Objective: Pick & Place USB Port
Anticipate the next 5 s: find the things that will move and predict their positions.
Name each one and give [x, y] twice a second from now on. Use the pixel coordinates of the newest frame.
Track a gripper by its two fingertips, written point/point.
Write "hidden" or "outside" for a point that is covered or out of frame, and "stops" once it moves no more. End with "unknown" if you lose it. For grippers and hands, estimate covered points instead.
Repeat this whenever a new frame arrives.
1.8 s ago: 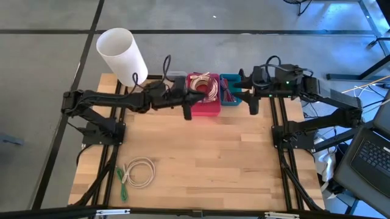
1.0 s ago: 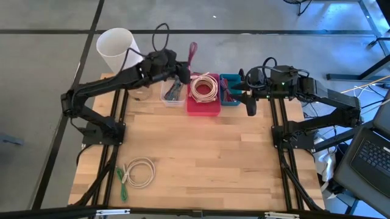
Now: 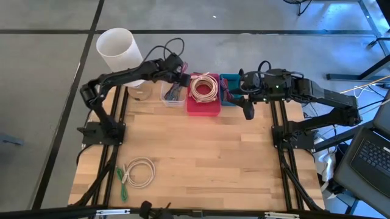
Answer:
maroon cable bundle: [181, 75] [181, 80] [181, 84] [181, 89] stops
coiled white cable: [139, 172] [139, 172] [139, 172] [139, 172] [139, 172] [139, 172] [139, 172] [139, 172] [139, 172] [139, 172] [147, 166]
robot's left gripper: [179, 78]/[179, 78] [178, 83]/[179, 83] [177, 88]/[177, 88] [178, 93]/[179, 93] [178, 91]/[183, 92] [180, 88]/[185, 90] [167, 134]/[172, 137] [146, 163]/[149, 169] [131, 173]/[138, 176] [129, 164]/[134, 169] [133, 165]/[136, 168]
robot's right gripper: [227, 100]/[229, 93] [228, 102]/[230, 94] [228, 102]/[230, 95] [228, 102]/[230, 95] [228, 102]/[230, 95] [231, 105]/[232, 97] [235, 103]/[237, 95] stops

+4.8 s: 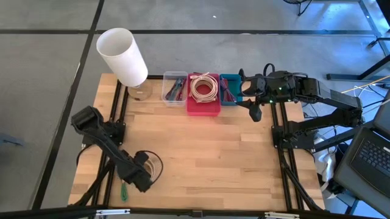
coiled white cable: [140, 172] [157, 157] [179, 134] [194, 102] [201, 93] [201, 97] stops
robot's left gripper: [131, 164]/[136, 169] [143, 159]/[143, 159] [169, 128]/[169, 129] [185, 87]/[185, 87] [194, 86]/[194, 86] [197, 93]/[197, 94] [197, 92]/[198, 95] [198, 87]/[200, 92] [188, 111]/[191, 116] [152, 147]/[158, 149] [126, 171]/[133, 172]
robot's right gripper: [235, 103]/[237, 96] [235, 104]/[237, 96] [237, 100]/[240, 93] [245, 97]/[248, 90] [246, 98]/[249, 91] [246, 97]/[249, 90] [246, 97]/[249, 90] [246, 98]/[249, 91] stops

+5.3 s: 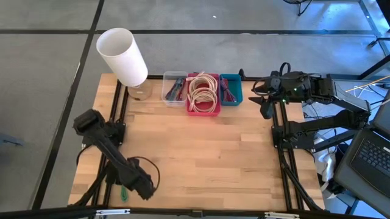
green cable bundle: [122, 184] hidden hidden [149, 168] [186, 125] [211, 97] [218, 89] [216, 88] [213, 89] stops
robot's left gripper: [122, 180]/[128, 181] [118, 189]/[124, 190] [122, 188]/[125, 188] [135, 181]/[135, 181] [185, 130]/[185, 130] [212, 103]/[212, 103] [217, 96]/[217, 96] [216, 95]/[216, 95] [217, 96]/[217, 96] [217, 98]/[217, 98] [217, 100]/[217, 100]
robot's right gripper: [248, 99]/[251, 91] [247, 97]/[250, 89] [247, 97]/[250, 89] [247, 97]/[250, 89] [245, 96]/[248, 88] [242, 93]/[244, 86] [227, 92]/[229, 85] [214, 93]/[215, 86] [212, 92]/[213, 86] [212, 91]/[213, 88] [212, 90]/[214, 84]

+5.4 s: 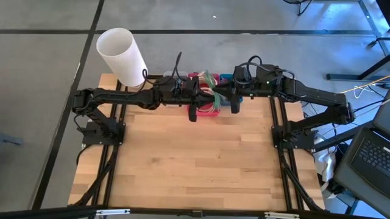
green cable bundle: [213, 91] [214, 89] [230, 77] [242, 70] [241, 74] [238, 81] [235, 86] [233, 90] stops
robot's left gripper: [217, 99]/[217, 99] [217, 96]/[217, 97] [214, 94]/[216, 102] [212, 96]/[214, 103] [212, 98]/[215, 105] [212, 98]/[215, 105] [212, 97]/[215, 105] [213, 97]/[215, 104] [213, 96]/[216, 103] [214, 95]/[216, 103] [196, 86]/[198, 95]
robot's right gripper: [213, 88]/[213, 86] [213, 88]/[213, 87] [228, 76]/[228, 76] [246, 66]/[246, 66] [234, 68]/[234, 68] [233, 74]/[233, 74] [230, 84]/[230, 84] [229, 89]/[229, 89] [225, 85]/[229, 84] [224, 76]/[229, 74] [247, 73]/[250, 68]

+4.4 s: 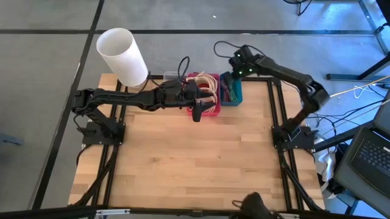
robot's left gripper: [213, 95]/[216, 103] [204, 86]/[206, 96] [162, 82]/[165, 91] [143, 85]/[147, 92] [154, 106]/[154, 106] [154, 110]/[154, 110] [161, 120]/[161, 120] [156, 115]/[156, 115] [153, 120]/[153, 120] stops
robot's right gripper: [222, 80]/[228, 77] [242, 68]/[245, 64] [270, 92]/[270, 85] [276, 103]/[274, 100] [265, 106]/[265, 106] [258, 106]/[258, 106] [258, 125]/[258, 123] [259, 121]/[259, 120] [252, 123]/[252, 121] stops

